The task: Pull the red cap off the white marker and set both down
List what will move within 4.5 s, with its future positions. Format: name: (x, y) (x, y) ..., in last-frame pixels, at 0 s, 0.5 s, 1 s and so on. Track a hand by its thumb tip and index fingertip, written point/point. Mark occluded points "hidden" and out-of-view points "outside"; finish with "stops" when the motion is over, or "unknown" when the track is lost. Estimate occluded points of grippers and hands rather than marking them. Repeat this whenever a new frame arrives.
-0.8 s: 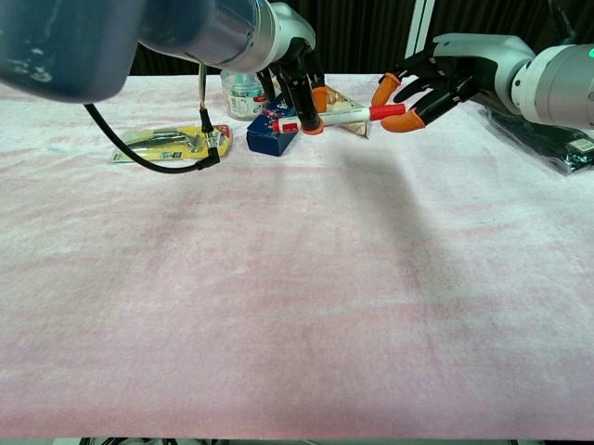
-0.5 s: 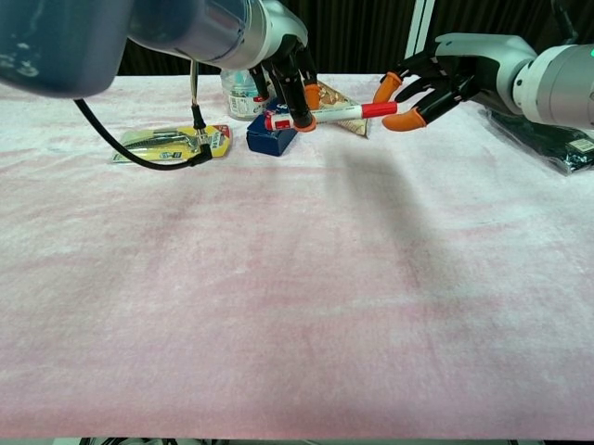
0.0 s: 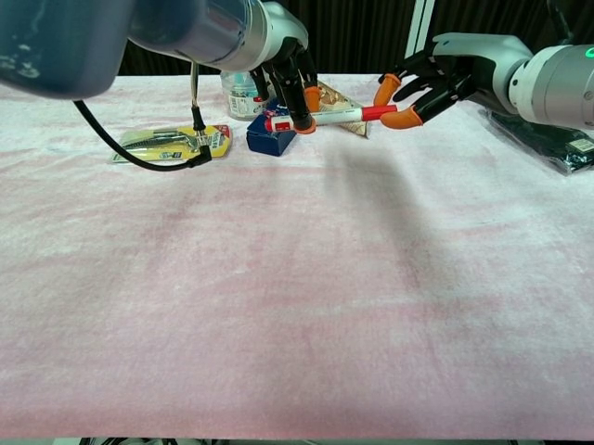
white marker: (321, 119) (325, 121) (329, 121) (324, 124) (305, 117) (236, 153) (212, 186) (214, 198) stops
red marker cap: (380, 112) (382, 113) (386, 111) (404, 105) (441, 90) (449, 136) (436, 208) (426, 248) stops
left robot hand: (307, 129)/(313, 110) (310, 133)/(316, 113) (314, 132)/(316, 113) (304, 133)/(310, 115) (286, 126)/(291, 107) (217, 161)/(224, 142) (190, 189)/(210, 140) (192, 164)/(219, 89) (148, 110)/(187, 21) outside
right robot hand: (382, 119)/(377, 105) (384, 117)/(380, 106) (388, 114)/(384, 104) (406, 108)/(403, 98) (443, 94)/(439, 83) (451, 141)/(448, 130) (441, 199)/(435, 155) (482, 162)/(481, 90) outside outside

